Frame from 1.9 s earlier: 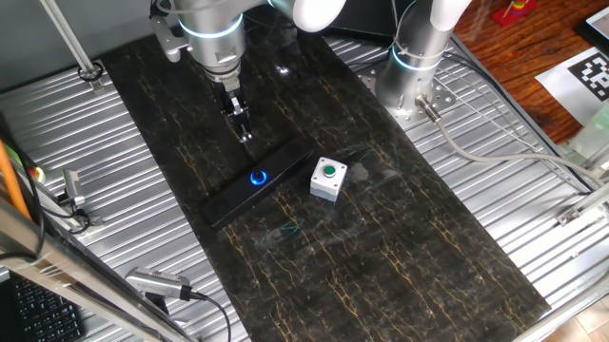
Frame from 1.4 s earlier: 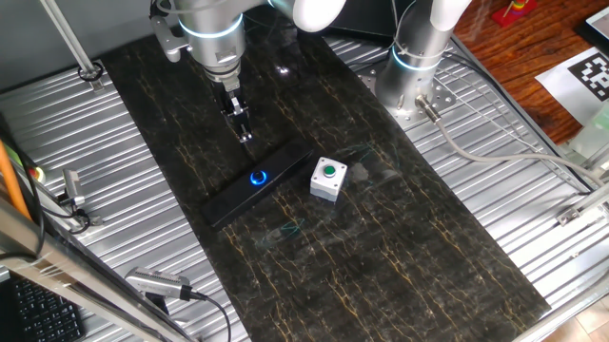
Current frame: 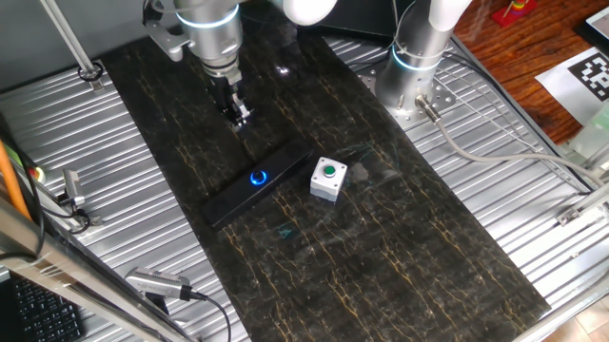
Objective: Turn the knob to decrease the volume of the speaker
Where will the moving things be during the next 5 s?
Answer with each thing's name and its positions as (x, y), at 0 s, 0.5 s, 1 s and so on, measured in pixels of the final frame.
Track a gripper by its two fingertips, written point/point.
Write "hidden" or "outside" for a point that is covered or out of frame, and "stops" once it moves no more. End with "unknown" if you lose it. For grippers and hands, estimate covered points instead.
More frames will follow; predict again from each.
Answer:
gripper: (241, 134)/(228, 119) (236, 129)/(236, 128) (238, 137)/(238, 137) (239, 152)/(239, 152) (239, 155)/(239, 155) (239, 155)/(239, 155) (239, 155)/(239, 155) (250, 162)/(250, 162) (255, 165)/(255, 165) (258, 168)/(258, 168) (262, 168)/(254, 170)

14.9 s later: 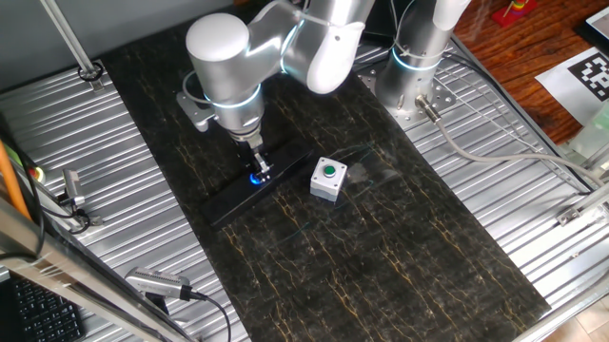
gripper: (261, 180)/(255, 173) (261, 180)/(255, 174) (262, 179)/(254, 175) (263, 178)/(254, 176) (263, 177)/(253, 177) (263, 176)/(254, 178) (263, 176)/(254, 178) (263, 176)/(254, 178) (263, 175)/(254, 178) (265, 172)/(249, 176) (269, 164)/(244, 166)

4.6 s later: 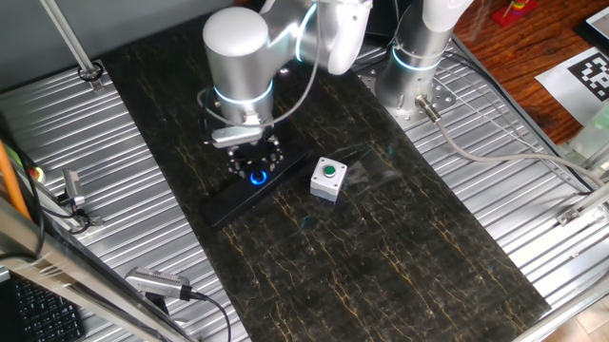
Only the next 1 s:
gripper: (266, 170)/(247, 175) (270, 162)/(245, 163) (269, 158)/(257, 153)

